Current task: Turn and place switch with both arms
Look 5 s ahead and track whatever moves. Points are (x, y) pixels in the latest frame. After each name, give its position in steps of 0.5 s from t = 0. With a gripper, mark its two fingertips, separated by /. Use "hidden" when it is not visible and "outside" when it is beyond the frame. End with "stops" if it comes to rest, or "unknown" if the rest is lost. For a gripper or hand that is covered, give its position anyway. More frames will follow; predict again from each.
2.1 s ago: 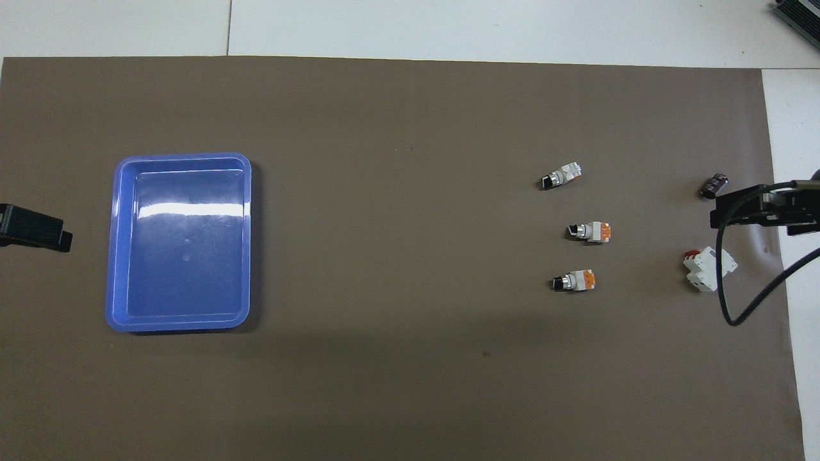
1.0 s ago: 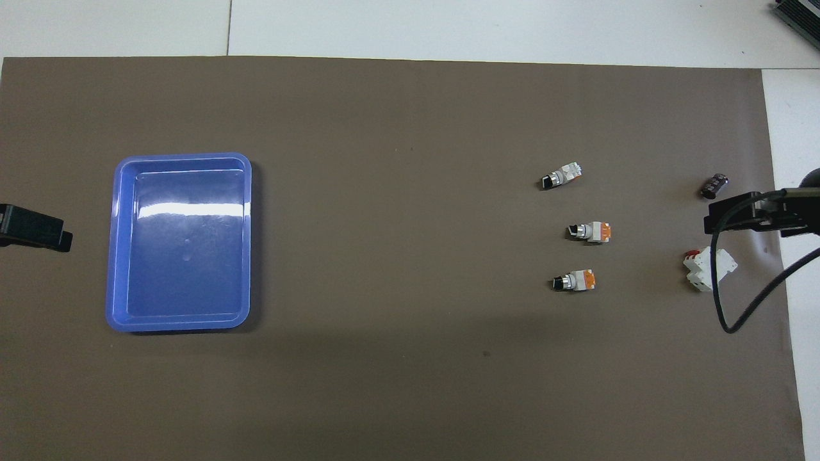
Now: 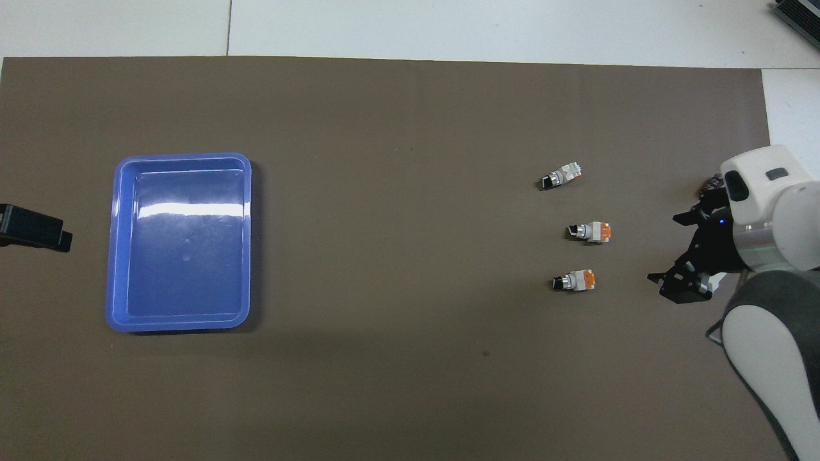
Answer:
rotary switch with black knob and orange base: (574, 280) (574, 280) (574, 280) (574, 280) (574, 280) (574, 280) (573, 280) (561, 278) (511, 264) (436, 251) (355, 254)
robot's left gripper: (61, 241)/outside (61, 241)/outside (61, 241)/outside (61, 241)/outside (61, 241)/outside (61, 241)/outside (61, 241)/outside (61, 241)/outside (64, 246)/outside (68, 279)/outside (113, 269)/(38, 293)
robot's right gripper: (675, 224)/(653, 277) (613, 244)/(615, 296) (588, 246)/(599, 294) (579, 252)/(590, 299) (575, 253)/(587, 298) (572, 255)/(583, 299) (572, 259)/(582, 293) (565, 265)/(571, 283) (519, 249)/(524, 271) (434, 237)/(436, 264) (361, 234)/(360, 263)

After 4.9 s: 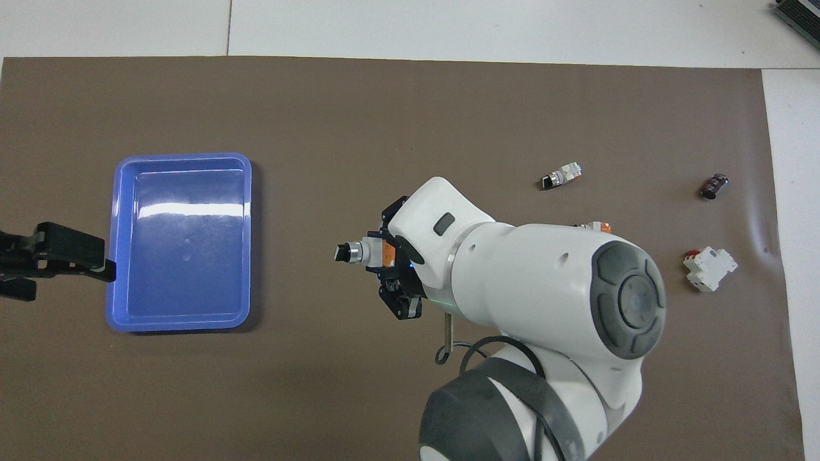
rotary switch with black knob and orange base: (365, 252) (295, 264) (286, 270) (279, 272) (274, 267) stops
robot's left gripper: (108, 271)/(32, 290) (145, 221)/(95, 283) (207, 205)/(184, 282) (217, 157)/(213, 240) (239, 160)/(237, 246) (210, 180)/(212, 239) (225, 237)/(224, 277) (234, 252)/(232, 292) (240, 258)/(239, 287) (240, 259)/(240, 280) (240, 263)/(240, 272)
robot's right gripper: (371, 234)/(370, 264) (308, 243)/(306, 274) (296, 254)/(293, 285) (292, 251)/(289, 283) (288, 248)/(284, 280) stops

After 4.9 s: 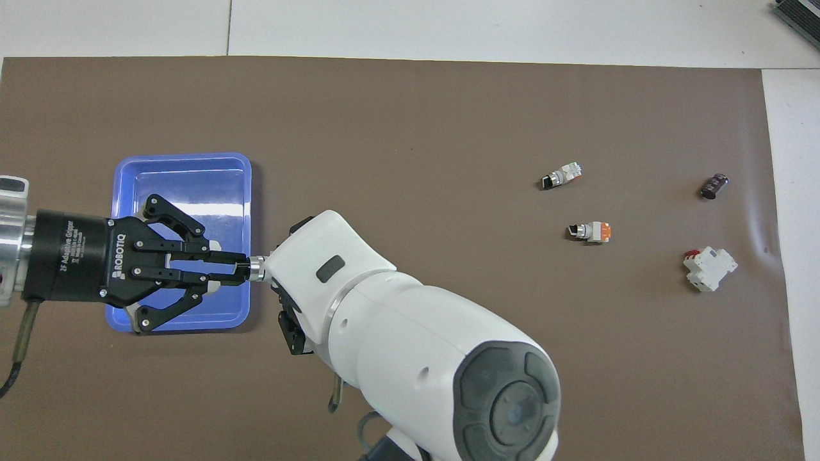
rotary switch with black knob and orange base: (268, 269) (268, 269) (268, 269) (268, 269) (268, 273) (268, 274) (268, 276) (266, 285) (254, 282) (235, 271) (203, 267)
robot's left gripper: (240, 263)/(240, 272) (240, 262)/(240, 271) (242, 262)/(240, 271) (243, 264)/(240, 271) (244, 270)/(240, 274) (244, 274)/(239, 274) (243, 275)/(239, 274) (246, 285)/(242, 283) (231, 281)/(227, 278) (202, 267)/(197, 263) (179, 273)/(174, 269)
robot's right gripper: (282, 249)/(278, 281) (283, 249)/(279, 281) (284, 249)/(280, 281) (284, 250)/(280, 282) (284, 254)/(280, 286) (284, 255)/(280, 287) (284, 255)/(280, 287) (291, 231)/(281, 300) (321, 213)/(307, 286) (444, 151)/(416, 219) (587, 114)/(541, 166)

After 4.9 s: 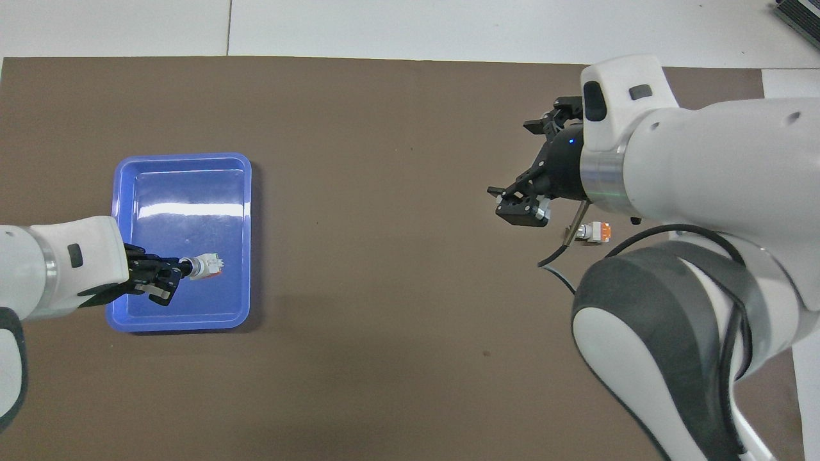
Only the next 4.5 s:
robot's left gripper: (181, 271)/(175, 267) (184, 279)/(179, 275) (201, 278)/(185, 264) (186, 284)/(146, 251) (166, 265)/(109, 253) (108, 217)/(41, 207) (77, 227)/(3, 217) (72, 234)/outside stops
robot's right gripper: (572, 117)/(530, 172) (679, 118)/(615, 142) (790, 187)/(718, 188) (790, 203)/(717, 202) (794, 217)/(721, 213) (784, 222)/(711, 219) (780, 224)/(707, 223) stops

